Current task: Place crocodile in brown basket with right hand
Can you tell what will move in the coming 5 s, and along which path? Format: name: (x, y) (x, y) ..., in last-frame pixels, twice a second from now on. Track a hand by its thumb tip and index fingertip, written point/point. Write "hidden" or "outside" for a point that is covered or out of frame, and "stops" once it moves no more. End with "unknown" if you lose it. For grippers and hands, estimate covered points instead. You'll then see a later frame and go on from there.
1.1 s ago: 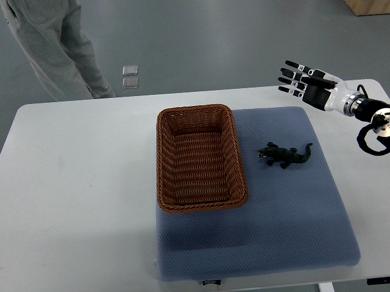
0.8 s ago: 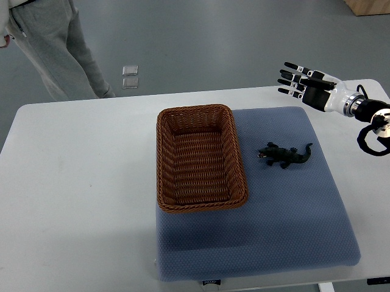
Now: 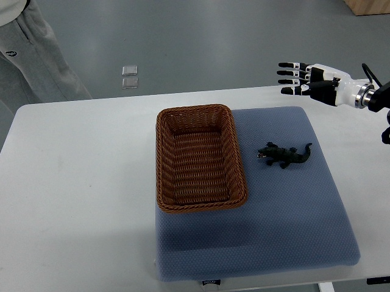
dark toy crocodile: (285, 155) (285, 155) (285, 155) (285, 155) (285, 155) (284, 155) (283, 155) (283, 155) (280, 146) (275, 133) (268, 116)
white and black robot hand: (282, 91)/(279, 64) (288, 124)/(267, 86) (288, 147)/(255, 114) (292, 154)/(256, 125) (295, 161)/(258, 135) (295, 164)/(259, 140) (293, 165)/(261, 143) (291, 166)/(263, 145) (288, 158)/(260, 137) (284, 145)/(255, 124) (276, 128)/(252, 101)

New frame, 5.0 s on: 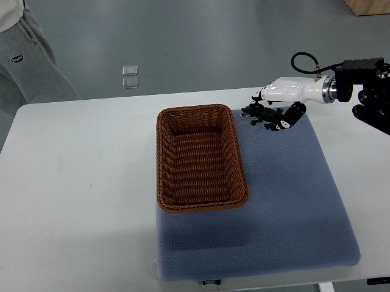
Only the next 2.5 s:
dark toy crocodile: (268, 116) (220, 124) (194, 141) (194, 146) (196, 154) (196, 154)
white and black robot hand: (277, 128)/(252, 101) (230, 136)/(201, 112) (206, 150)/(171, 132) (211, 141)/(178, 117) (222, 118)/(200, 78) (248, 92)/(245, 63)

